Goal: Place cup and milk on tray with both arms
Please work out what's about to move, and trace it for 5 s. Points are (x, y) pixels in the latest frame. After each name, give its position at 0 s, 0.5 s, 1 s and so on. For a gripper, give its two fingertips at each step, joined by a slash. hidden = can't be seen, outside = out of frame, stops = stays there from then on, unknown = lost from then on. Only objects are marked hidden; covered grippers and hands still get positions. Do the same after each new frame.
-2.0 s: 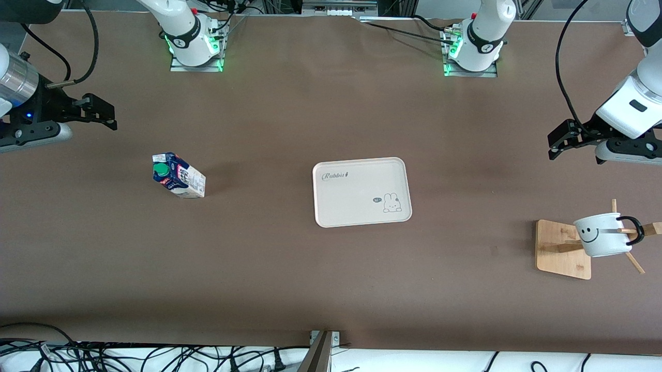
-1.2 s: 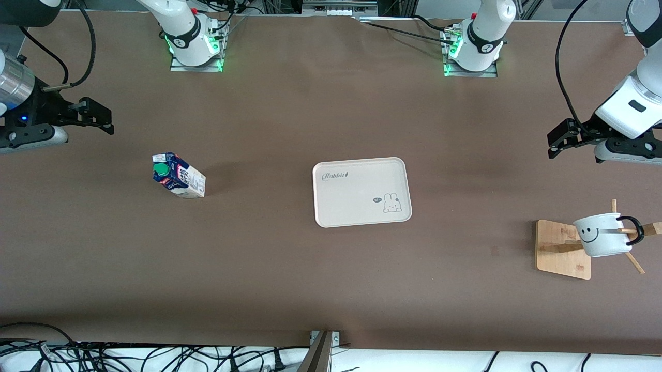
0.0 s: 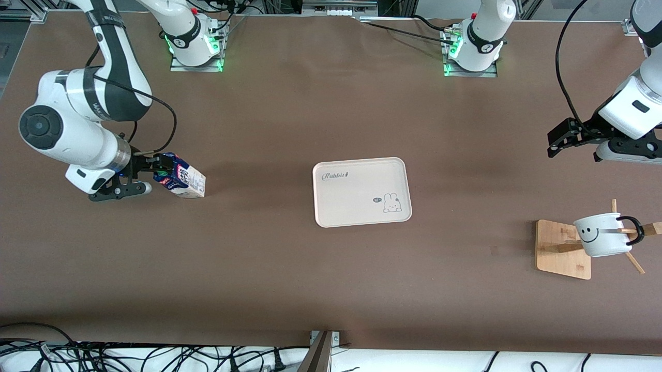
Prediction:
blue and white milk carton: (179, 176) (179, 176) (179, 176) (184, 176) (209, 176) (264, 176) (319, 176) (326, 175) stops
robot's left gripper: (549, 155)/(592, 159) (549, 155)/(592, 159) (549, 155)/(591, 159) (549, 155)/(591, 159) (555, 165)/(598, 169) (559, 173)/(602, 176) (567, 183)/(604, 176) (571, 196)/(602, 185) (581, 218)/(606, 206) (585, 232)/(601, 217) (587, 241)/(591, 236)
robot's right gripper: (136, 175)/(168, 170) (147, 173)/(177, 168) (154, 172)/(174, 169) (155, 172)/(171, 169) (185, 166)/(202, 164) (275, 163)/(291, 163) (309, 170)/(325, 170) (316, 166)/(332, 166) (315, 168)/(331, 167) (309, 169)/(337, 168) (291, 171)/(325, 171)

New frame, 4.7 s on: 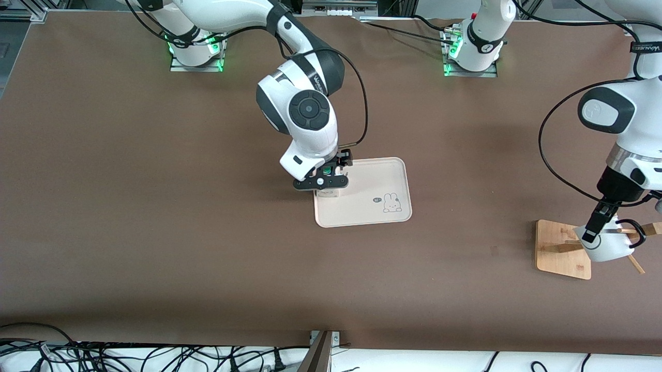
white smiley cup: (607, 240) (609, 243) (595, 238) (561, 209) (512, 173) (450, 146) (408, 160) hidden (385, 179) stops
robot's left gripper: (587, 241)/(596, 229) (587, 241)/(590, 238) (574, 235)/(575, 234) (545, 217)/(547, 216) (487, 138)/(490, 138) (436, 128)/(440, 128) (389, 161)/(392, 160) (366, 174)/(369, 174) (365, 179)/(375, 176) (392, 193)/(423, 185) (470, 179)/(508, 176)
robot's right gripper: (307, 170)/(339, 168) (248, 171)/(284, 175) (163, 155)/(201, 156) (107, 117)/(145, 117) (75, 113)/(115, 110) (72, 115)/(113, 112) (69, 118)/(111, 115) stops

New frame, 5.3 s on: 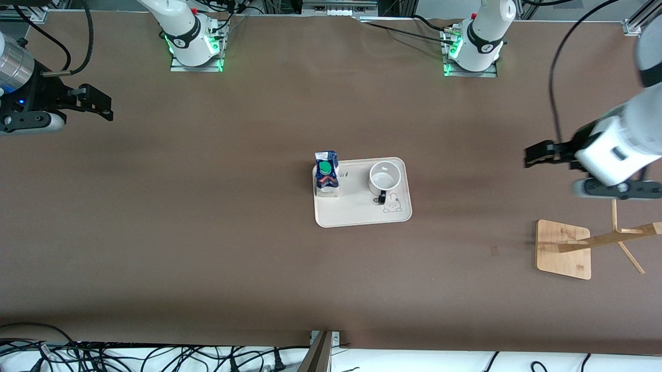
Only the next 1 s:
robot's left gripper: (527, 163)/(568, 165) (544, 155)/(586, 155) (546, 148)/(588, 150)

